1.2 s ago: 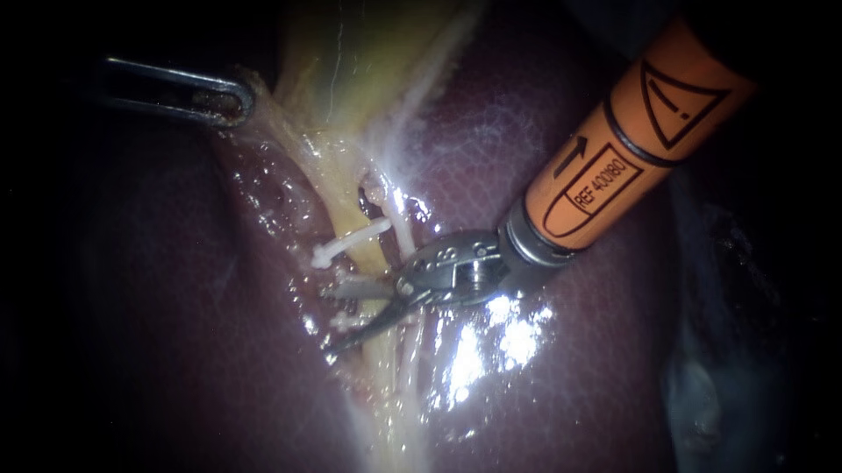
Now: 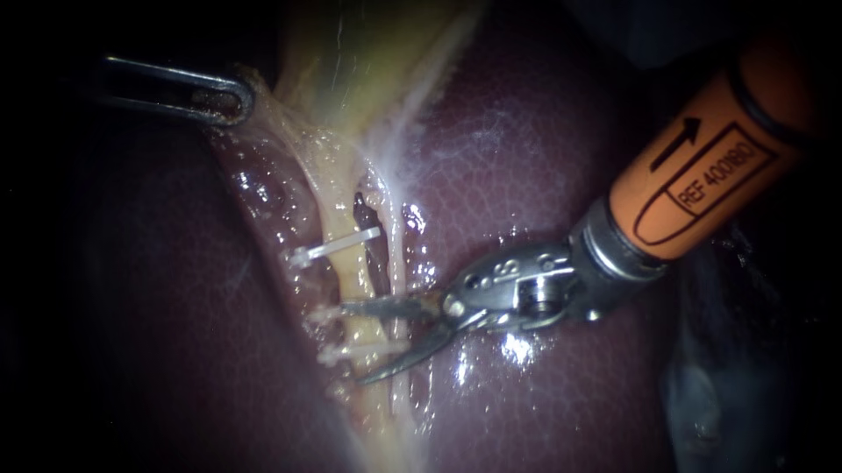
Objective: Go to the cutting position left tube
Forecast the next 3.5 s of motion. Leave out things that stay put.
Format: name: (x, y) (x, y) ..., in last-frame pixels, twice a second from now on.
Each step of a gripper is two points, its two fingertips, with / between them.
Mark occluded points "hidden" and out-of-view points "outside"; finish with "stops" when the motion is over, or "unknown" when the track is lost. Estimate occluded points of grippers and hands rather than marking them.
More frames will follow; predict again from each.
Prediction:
yellow tube with white clips: (357, 294) (357, 294) (354, 294) (348, 294) (348, 294) (342, 294) (332, 294) (322, 294)
right gripper: (339, 306)/(358, 381) (366, 277)/(382, 345) (373, 252)/(386, 315) (360, 261)/(370, 311) (345, 282)/(344, 314) (316, 288)/(317, 321) (280, 287)/(295, 332) (244, 285)/(273, 343)

